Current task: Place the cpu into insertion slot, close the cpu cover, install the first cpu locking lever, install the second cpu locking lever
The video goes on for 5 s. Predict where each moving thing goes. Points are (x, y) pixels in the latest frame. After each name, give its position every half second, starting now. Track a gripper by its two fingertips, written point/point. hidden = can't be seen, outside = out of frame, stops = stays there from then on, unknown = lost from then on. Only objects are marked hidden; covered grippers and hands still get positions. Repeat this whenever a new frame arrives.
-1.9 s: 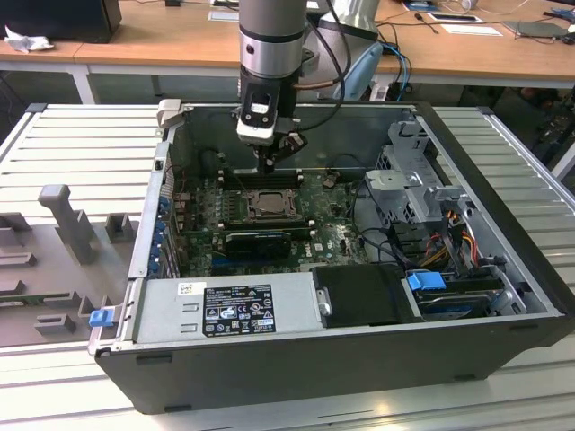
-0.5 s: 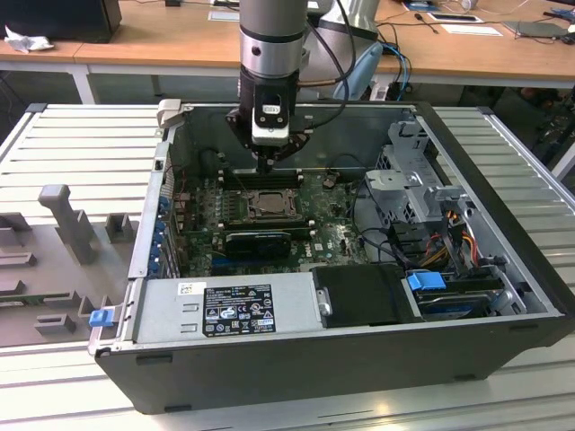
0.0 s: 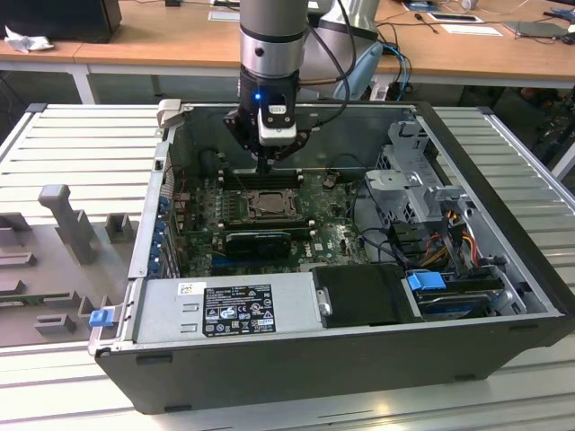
gripper: (264, 182)/(263, 182) (263, 182)/(263, 182) (263, 182)/(263, 182) (262, 183)/(262, 183) (265, 183)/(265, 183) (265, 184)/(264, 184) (263, 185)/(263, 185) (251, 185)/(251, 185) (237, 186)/(237, 186) (227, 187)/(226, 187) (220, 186)/(219, 186)

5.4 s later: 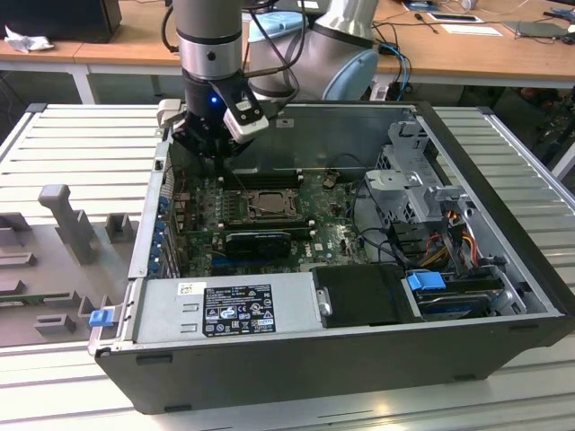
first metal locking lever: (236, 178) (236, 178) (236, 178) (237, 178) (239, 178) (243, 177) (257, 180) (266, 182) stops
gripper: (218, 184)/(218, 184) (218, 181)/(218, 181) (218, 179)/(218, 179) (219, 177)/(219, 177) (225, 177)/(224, 177) (233, 176)/(233, 176) (246, 176)/(246, 176) (257, 175)/(257, 175) (259, 174)/(259, 174) (261, 180)/(261, 180) (265, 182)/(265, 182)

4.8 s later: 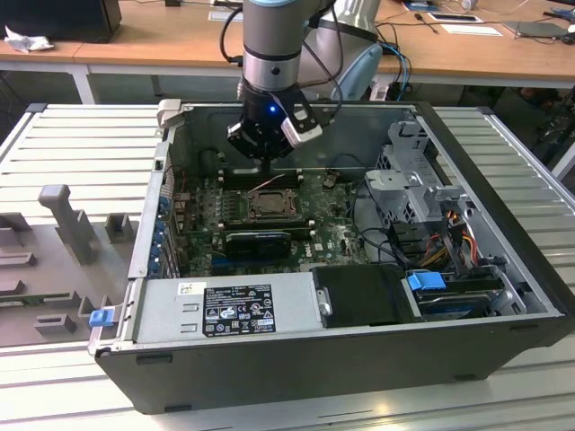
gripper: (264, 182)/(264, 182) (267, 183)/(267, 183) (269, 183)/(268, 183) (271, 183)/(270, 183) (272, 185)/(272, 185) (275, 186)/(275, 186) (276, 188)/(276, 188) (278, 190)/(277, 190) stops

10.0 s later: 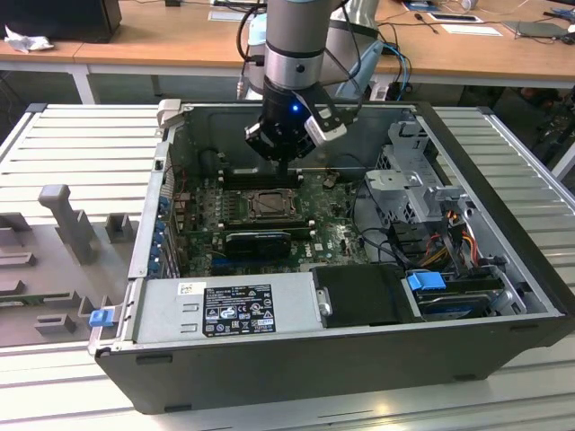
gripper: (281, 184)/(281, 184) (283, 190)/(282, 191) (284, 201)/(284, 201) (285, 210)/(284, 210) (282, 217)/(282, 217) (269, 220)/(269, 220) (262, 223)/(262, 223) (260, 229)/(259, 229) (257, 229)/(256, 229) (253, 230)/(252, 230) (250, 230)/(249, 230)

